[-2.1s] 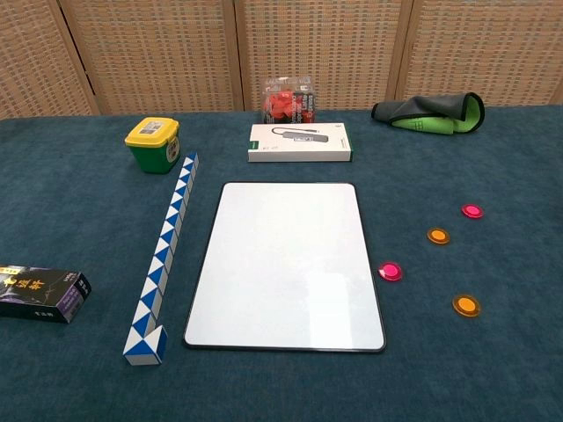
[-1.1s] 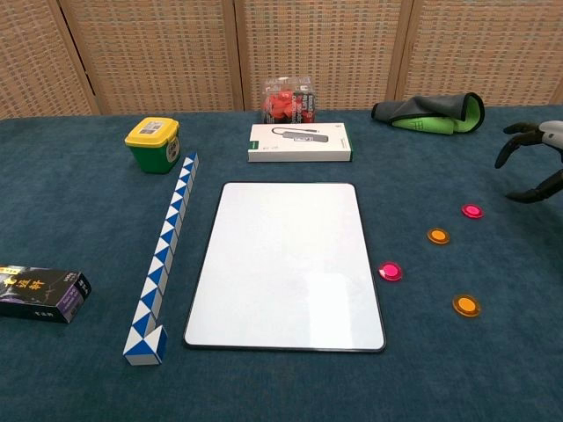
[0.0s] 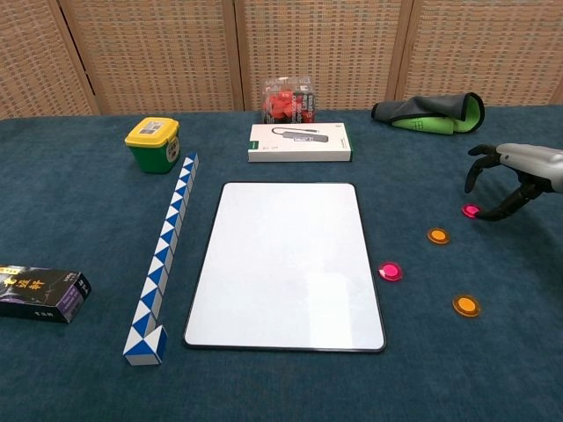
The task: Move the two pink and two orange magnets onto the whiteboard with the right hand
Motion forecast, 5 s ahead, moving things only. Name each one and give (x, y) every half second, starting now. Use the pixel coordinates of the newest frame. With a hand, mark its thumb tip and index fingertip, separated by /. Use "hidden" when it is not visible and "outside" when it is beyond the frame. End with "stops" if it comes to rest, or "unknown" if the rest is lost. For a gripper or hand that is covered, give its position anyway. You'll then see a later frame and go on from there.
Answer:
pink round magnet: (472, 211) (472, 211) (472, 210) (434, 198) (340, 178) (294, 207) (279, 227) (276, 233) stops
right robot hand: (476, 215)/(467, 191) (472, 220)/(465, 198) (472, 219)/(468, 200) (435, 207)/(434, 190) (342, 187)/(340, 170) (296, 215)/(293, 199) (306, 228)/(295, 201) (372, 219)/(350, 180) (445, 234)/(431, 209) (443, 240)/(432, 221) (440, 244)/(430, 226)

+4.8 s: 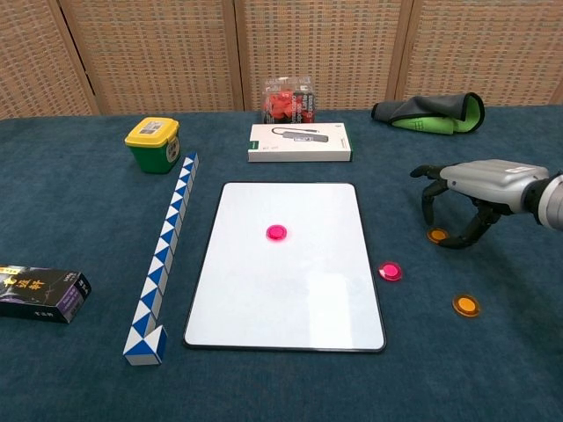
orange round magnet: (438, 236) (439, 236) (434, 234) (376, 213) (329, 224) (328, 236) stops
right robot hand: (440, 243)/(429, 224) (441, 247)/(432, 229) (435, 244)/(428, 226) (377, 224)/(369, 206) (330, 232)/(319, 206) (358, 242)/(335, 201) (417, 262)/(402, 236) (404, 280)/(388, 253) (397, 284)/(383, 259) (394, 285)/(383, 262) (387, 280)/(380, 258)

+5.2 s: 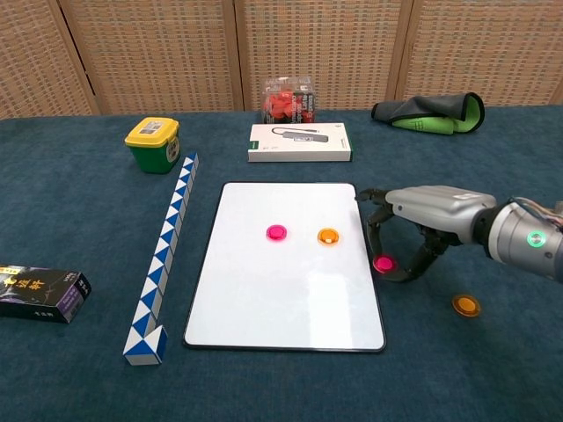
pink round magnet: (384, 264) (306, 239) (270, 247) (263, 253) (261, 258) stops
orange round magnet: (466, 305) (466, 305) (466, 305) (466, 305) (466, 305) (466, 305) (466, 305) (466, 305) (466, 306) (448, 290) (419, 264)
right robot hand: (384, 276)/(377, 255) (304, 251)/(300, 231) (269, 259)/(265, 239) (304, 254)/(294, 226) (366, 244)/(343, 203) (442, 277)/(420, 240) (464, 303)/(441, 267) (470, 318)/(449, 285) (469, 321)/(452, 292) (451, 304)/(438, 279) (421, 277)/(411, 254)

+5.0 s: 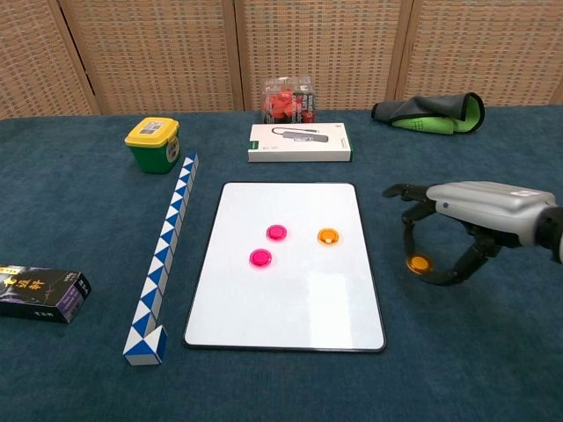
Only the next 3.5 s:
orange round magnet: (419, 264) (349, 264) (324, 264) (323, 261) (324, 260) (317, 266) stops
right robot hand: (421, 277)/(411, 254) (349, 277)/(343, 257) (323, 276)/(318, 256) (322, 272)/(317, 252) (324, 273)/(318, 252) (318, 276)/(295, 232) (353, 203)/(325, 151) outside

